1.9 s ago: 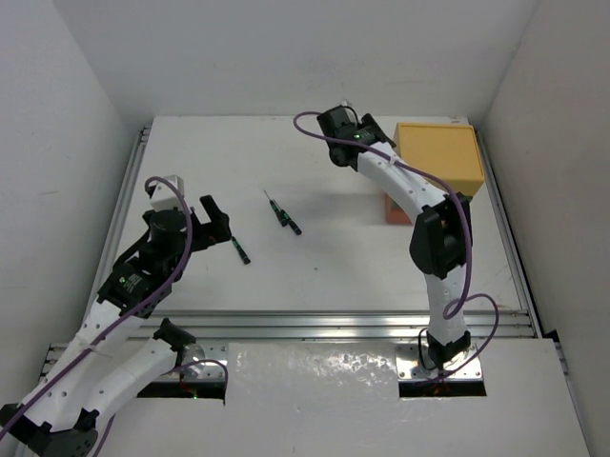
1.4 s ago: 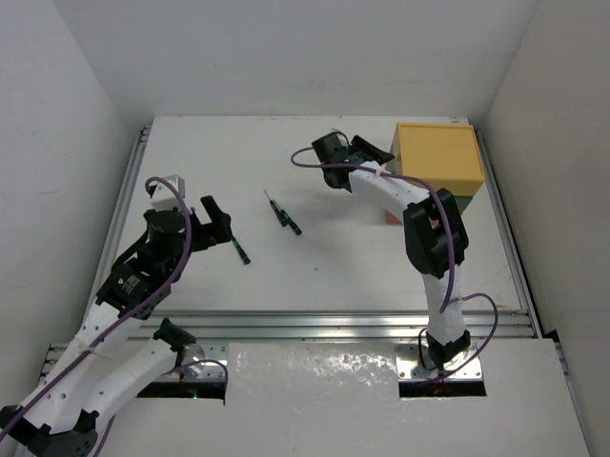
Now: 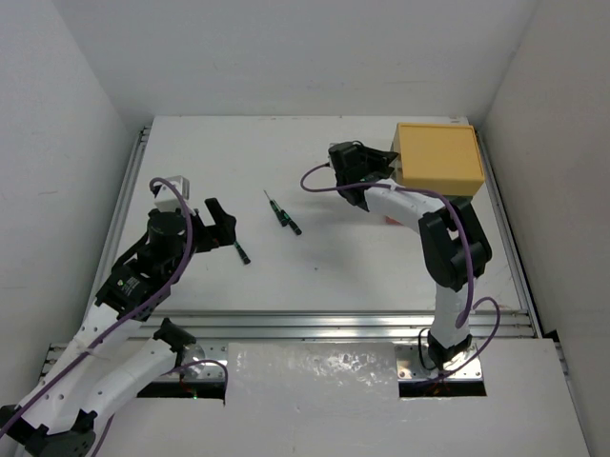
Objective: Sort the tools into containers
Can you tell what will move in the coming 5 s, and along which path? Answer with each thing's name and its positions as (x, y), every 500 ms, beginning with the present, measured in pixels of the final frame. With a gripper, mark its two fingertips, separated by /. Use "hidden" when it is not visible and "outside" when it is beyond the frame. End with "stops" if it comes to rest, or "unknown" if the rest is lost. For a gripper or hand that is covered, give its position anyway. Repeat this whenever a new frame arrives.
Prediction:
green and black screwdriver: (290, 221) (290, 221) (290, 221) (290, 221) (290, 221) (290, 221) (290, 221) (295, 220) (305, 217) (312, 217) (306, 197)
yellow drawer: (436, 159) (436, 159) (436, 159) (415, 159) (410, 159) stops
robot's left gripper: (198, 223)/(233, 218) (199, 223)/(234, 219) (201, 223)/(236, 219) (201, 223)/(236, 219) (198, 223)/(233, 218) (175, 225)/(210, 212) (179, 225)/(213, 213) stops
robot's right gripper: (391, 165)/(395, 154) (394, 160)/(396, 152) (392, 157)/(393, 153) (367, 161)/(368, 157) (324, 157)/(339, 141) (290, 225)/(299, 219) (291, 235)/(299, 229) (291, 233)/(302, 225) (297, 212)/(318, 210) (310, 212)/(316, 214) (307, 211)/(307, 211)

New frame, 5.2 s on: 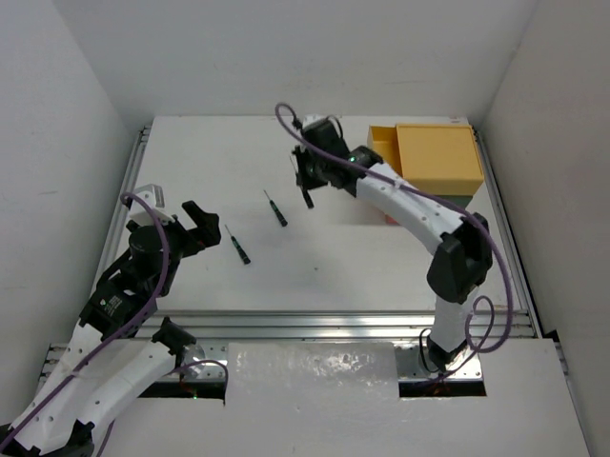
green and black screwdriver: (302, 186) (377, 144) (386, 156) (391, 164) hidden (391, 164) (391, 164) (391, 164) (391, 164) hidden hidden
green and black screwdriver: (238, 247) (238, 247) (238, 247) (238, 247) (247, 240) (268, 224) (284, 213) (321, 173) (386, 157) (383, 168) (380, 169)
robot's left gripper: (183, 225)/(218, 215) (187, 224)/(222, 215) (209, 225)/(242, 214) (227, 246)/(248, 235) (239, 243)/(240, 243) (269, 219)/(271, 218) (278, 221)/(282, 218) (252, 206)/(278, 189) (259, 207)/(286, 193) (262, 217)/(285, 206) (277, 213)/(278, 212)
robot's right gripper: (302, 182)/(303, 182) (379, 139)/(379, 139) (382, 144)/(405, 140) (356, 169)/(379, 164) (316, 211)/(335, 203) (283, 244)/(300, 238) (277, 236)/(277, 236) (334, 164)/(337, 164) (390, 161)/(394, 160) (378, 154)/(401, 153) (349, 171)/(371, 166)

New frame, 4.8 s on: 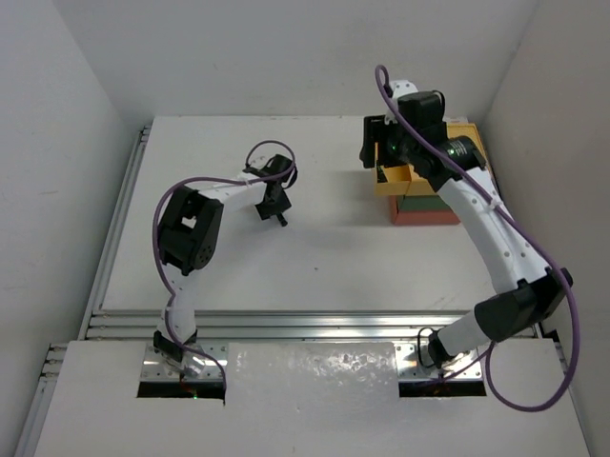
green and black screwdriver: (276, 210) (280, 222) (300, 211) (306, 202) (341, 162) (381, 152) (381, 167) hidden hidden hidden hidden
yellow drawer: (413, 161) (413, 161) (413, 161) (413, 161) (413, 161) (413, 161) (413, 161) (413, 161) (422, 160) (437, 159) (441, 159)
robot's left gripper: (271, 215)/(280, 211) (281, 219)/(282, 219) (306, 214)/(307, 214) (310, 207)/(312, 206) (262, 174)/(289, 163) (226, 224)/(259, 221) (226, 229)/(259, 227) (226, 228)/(259, 226) (229, 228)/(262, 228) stops
robot's right gripper: (363, 155)/(387, 152) (327, 200)/(351, 193) (303, 225)/(322, 223) (302, 222)/(303, 222) (330, 188)/(333, 188) (385, 161)/(389, 161) (384, 151)/(387, 151) (337, 173)/(337, 173) (380, 158)/(380, 158) (391, 162)/(391, 162) (398, 161)/(398, 161)

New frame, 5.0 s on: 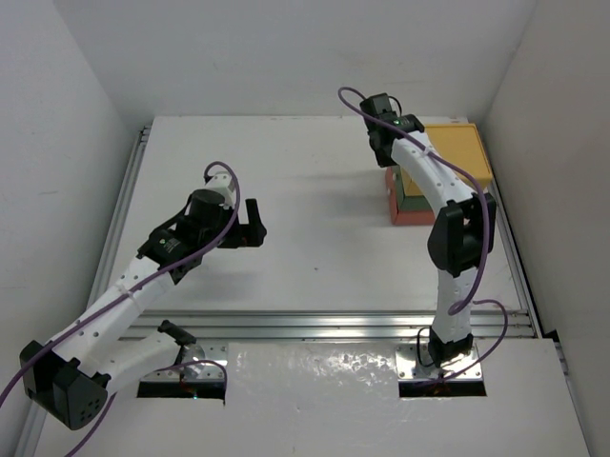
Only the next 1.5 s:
robot's left gripper: (232, 230)/(264, 230) (219, 227)/(253, 225) (143, 199)/(180, 179) (140, 231)/(175, 215)
robot's right gripper: (398, 161)/(398, 161) (369, 168)/(392, 163) (406, 219)/(446, 216) (415, 255)/(454, 254)

